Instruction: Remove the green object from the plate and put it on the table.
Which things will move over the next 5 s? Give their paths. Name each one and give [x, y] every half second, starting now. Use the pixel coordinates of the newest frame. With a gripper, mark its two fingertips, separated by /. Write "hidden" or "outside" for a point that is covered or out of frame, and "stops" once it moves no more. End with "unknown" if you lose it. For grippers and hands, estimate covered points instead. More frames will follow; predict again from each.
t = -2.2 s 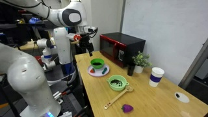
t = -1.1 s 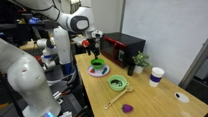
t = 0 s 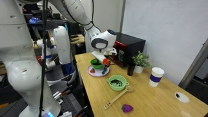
gripper: [105, 69]/[98, 63] [105, 68]/[98, 64] [106, 69]/[100, 65] [105, 68]/[99, 65] [106, 68]/[100, 66] [106, 69]/[100, 67] [105, 70]/[100, 68] [106, 70]/[101, 68] [106, 70]/[100, 68] [105, 71]/[100, 70] [106, 71]/[101, 70]

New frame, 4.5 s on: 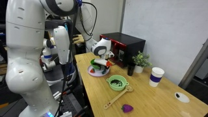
green toy cucumber: [104, 71] [104, 71] [104, 71] [104, 71] [104, 71] [104, 71] [104, 71] [104, 71] [104, 71] [105, 69] [111, 68]
gripper: [105, 71]/[100, 70] [106, 71]/[101, 70] [105, 72]/[100, 71] [105, 72]/[100, 71] [105, 73]/[100, 71] [104, 73]/[100, 72] [105, 74]/[100, 72] [105, 74]/[100, 73] [104, 73]/[102, 73] [105, 72]/[103, 72] [111, 65]/[108, 65]

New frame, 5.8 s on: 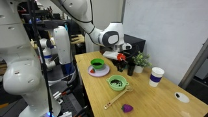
green toy cucumber: [121, 69] [126, 81] [128, 87] [129, 86] [134, 84] [138, 85] [138, 90] [135, 94] [134, 99] [133, 102] [134, 102]
gripper: [122, 71]/[119, 70] [128, 84]/[125, 83] [127, 91]/[124, 89] [129, 89]/[126, 87] [135, 86]/[132, 84] [139, 89]/[135, 88] [139, 94]/[136, 93] [136, 99]/[133, 98] [136, 103]/[132, 102] [135, 106]/[130, 104] [141, 103]/[129, 99]

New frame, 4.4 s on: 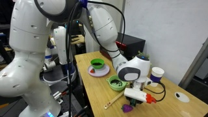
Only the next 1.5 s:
gripper: [135, 106]/[131, 105] [139, 105]/[129, 101] [141, 90]/[129, 86] [132, 67]/[120, 64]

